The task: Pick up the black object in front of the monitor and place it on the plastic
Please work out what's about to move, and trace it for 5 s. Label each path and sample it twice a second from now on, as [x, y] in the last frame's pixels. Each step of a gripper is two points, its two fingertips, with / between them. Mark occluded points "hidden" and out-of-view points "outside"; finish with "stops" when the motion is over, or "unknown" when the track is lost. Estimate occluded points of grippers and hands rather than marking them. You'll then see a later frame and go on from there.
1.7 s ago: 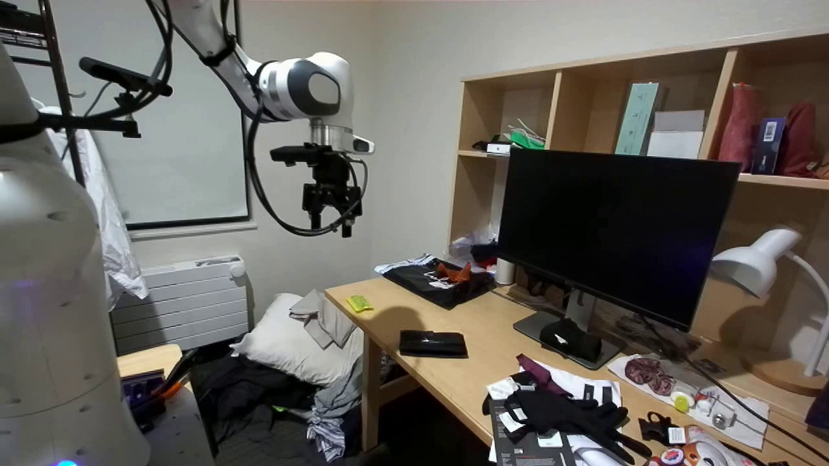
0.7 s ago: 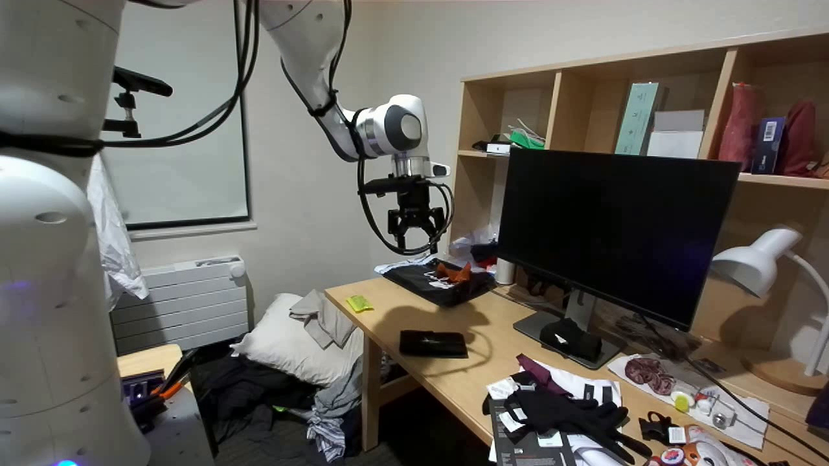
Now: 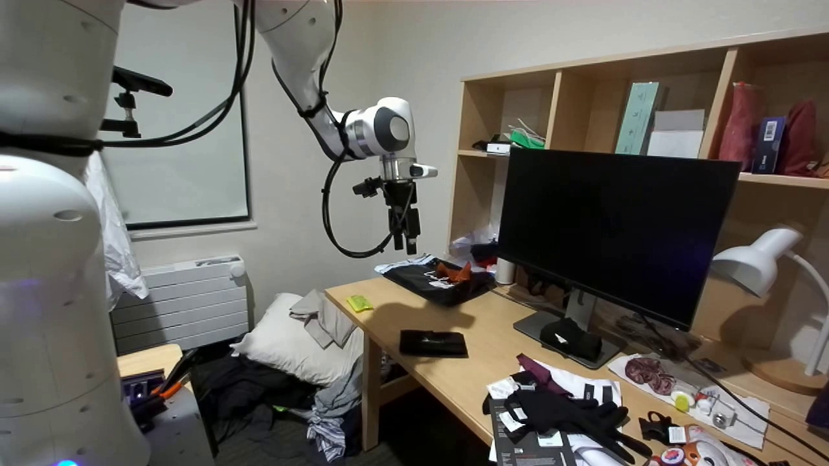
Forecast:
black folded cloth: [433, 343] [433, 343] [433, 343] [433, 343] [433, 343] [433, 343] [433, 343] [433, 343] [433, 342] [441, 337] [457, 326]
gripper: [412, 254]/[400, 250] [403, 255]/[401, 251] [401, 257]/[399, 253] [392, 259]/[396, 256] [383, 259]/[390, 257] [389, 265]/[396, 261] [428, 314]/[437, 306] [445, 338]/[448, 326] [449, 348]/[451, 334] [454, 352]/[455, 342] [472, 328]/[473, 326]

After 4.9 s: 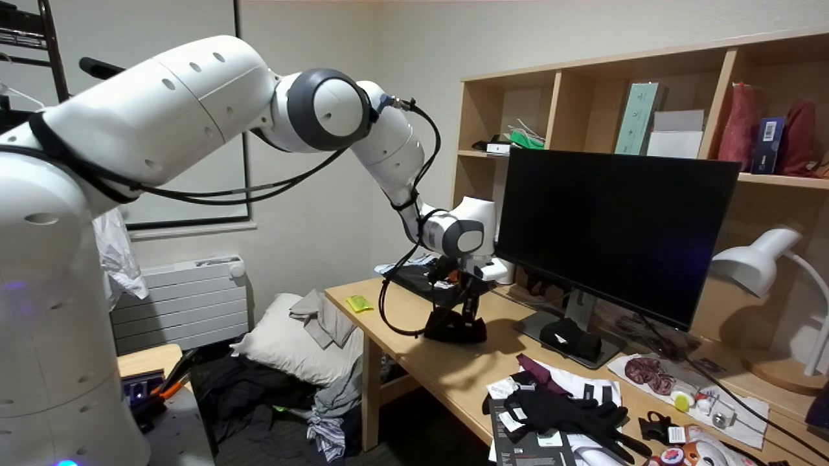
black folded cloth: [455, 328] [474, 316] [494, 305] [500, 292] [492, 282] [478, 276] [468, 256] [459, 245] [454, 252] [447, 262] [441, 273]
gripper: [469, 333]/[470, 329] [495, 306]/[495, 305] [514, 295]/[514, 293] [519, 283]/[518, 281] [496, 275]/[495, 274] [489, 271]/[488, 270] [468, 239]/[467, 238] [462, 235]/[461, 235] [449, 237]/[448, 236] [439, 259]/[438, 258] [444, 262]/[436, 258]

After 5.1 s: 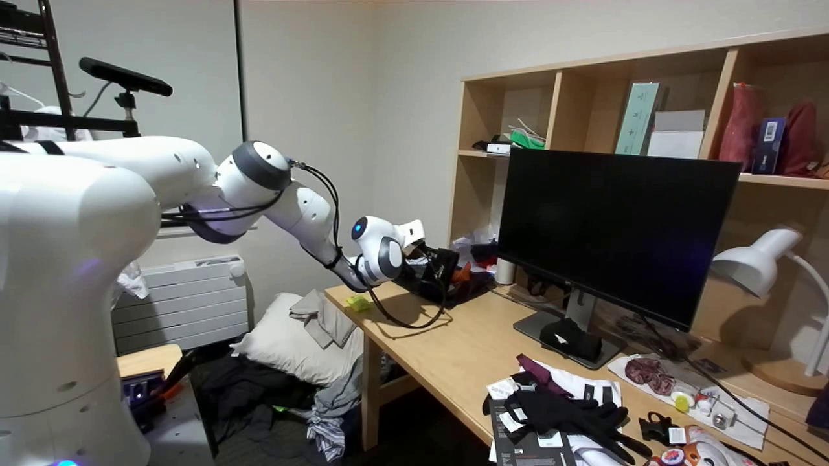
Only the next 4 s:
black folded cloth: [439, 276] [430, 280] [423, 281] stops
gripper: [446, 259]/[436, 255] [452, 264]/[435, 254] [447, 263]/[430, 254] [424, 234]/[403, 226] [421, 233]/[400, 225] [418, 252]/[397, 244] [395, 242]/[371, 233] [402, 249]/[377, 238] [418, 272]/[394, 254]

